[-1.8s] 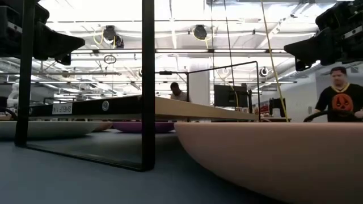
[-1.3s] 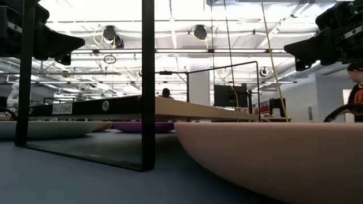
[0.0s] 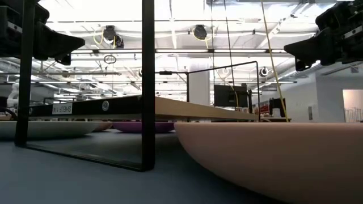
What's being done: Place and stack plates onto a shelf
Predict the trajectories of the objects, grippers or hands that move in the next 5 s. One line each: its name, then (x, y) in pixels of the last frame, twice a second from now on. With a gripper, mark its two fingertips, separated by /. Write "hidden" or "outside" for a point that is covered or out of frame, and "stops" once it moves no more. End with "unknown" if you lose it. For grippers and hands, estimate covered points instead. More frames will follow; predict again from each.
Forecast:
robot's left gripper: (83, 42)/(83, 42) (83, 42)/(83, 42) (83, 42)/(83, 42) (83, 42)/(83, 42) (83, 42)/(83, 42) (83, 42)/(83, 42) (83, 42)/(83, 42) (83, 42)/(83, 42) (90, 34)/(90, 34) (110, 2)/(110, 2) outside
robot's right gripper: (282, 57)/(282, 57) (282, 57)/(282, 57) (282, 57)/(282, 57) (282, 57)/(282, 57) (283, 49)/(283, 49) (270, 10)/(270, 10) outside outside (269, 38)/(269, 38) (274, 51)/(274, 51) (278, 61)/(278, 61)

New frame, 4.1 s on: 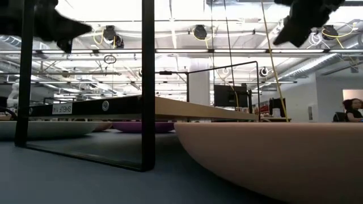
robot's left gripper: (92, 26)/(92, 26) outside outside (117, 9)/(117, 9) outside stops
robot's right gripper: (272, 46)/(272, 46) (274, 51)/(274, 51) (282, 68)/(282, 68) (282, 79)/(282, 79) (270, 79)/(270, 79) (262, 74)/(262, 74) (270, 103)/(272, 103) (270, 111)/(279, 112) (279, 118)/(286, 117) (280, 120)/(286, 119) (280, 121)/(284, 121)

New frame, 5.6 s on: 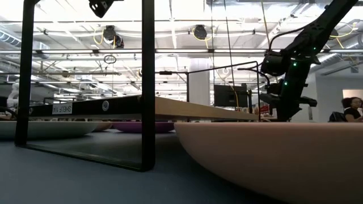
dark grey plate: hidden (254, 84) (251, 66) (242, 41) (232, 23) (220, 19) (207, 31) (202, 48) (207, 75) (211, 92) (212, 99)
robot's right gripper: (277, 120)/(278, 120) (273, 86)/(273, 86) (271, 54)/(271, 54) (261, 36)/(261, 36) (249, 25)/(249, 25) (235, 24)/(235, 24) (223, 43)/(223, 43) (222, 59)/(222, 59) (235, 80)/(235, 80) (240, 93)/(240, 93) (239, 94)/(239, 94)

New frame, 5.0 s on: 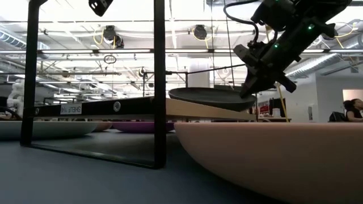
robot's left gripper: outside outside outside outside outside outside outside outside outside (131, 9)/(131, 9) (135, 20)/(135, 20)
robot's right gripper: (239, 94)/(239, 94) (238, 92)/(238, 92) (236, 91)/(240, 93) (238, 67)/(241, 70) (248, 68)/(248, 68) (247, 95)/(247, 95) (240, 99)/(240, 99) (209, 60)/(209, 60) (187, 88)/(187, 88) (196, 100)/(196, 100) (202, 76)/(202, 76)

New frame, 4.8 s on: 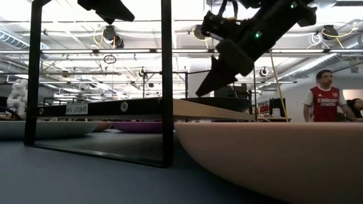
robot's left gripper: (133, 19)/(133, 19) (133, 25)/(133, 25) (124, 42)/(124, 42) (116, 48)/(116, 48) (111, 50)/(111, 50) (102, 57)/(102, 57) (106, 68)/(107, 68) (107, 70)/(111, 69) (96, 91)/(103, 93) (99, 106)/(105, 109) (92, 123)/(99, 125)
robot's right gripper: (198, 94)/(198, 94) (221, 36)/(221, 36) (239, 27)/(239, 27) (248, 36)/(248, 36) (249, 38)/(249, 38) (249, 38)/(249, 38) (247, 36)/(247, 36) (246, 34)/(246, 34) (243, 29)/(243, 29) (244, 30)/(244, 30) (249, 26)/(249, 26)

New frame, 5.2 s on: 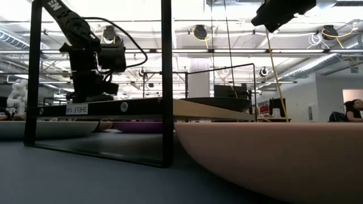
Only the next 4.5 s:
pink plate: (85, 125) (85, 124) (84, 118) (88, 98) (109, 67) (127, 36) (132, 21) (134, 17) (137, 34) (128, 42)
robot's left gripper: (89, 126)/(96, 129) (92, 129)/(94, 129) (95, 120)/(95, 120) (97, 89)/(97, 89) (110, 48)/(110, 48) (97, 25)/(95, 25) (82, 19)/(79, 20) (85, 30)/(83, 32) (92, 50)/(90, 51) (75, 52)/(73, 53)

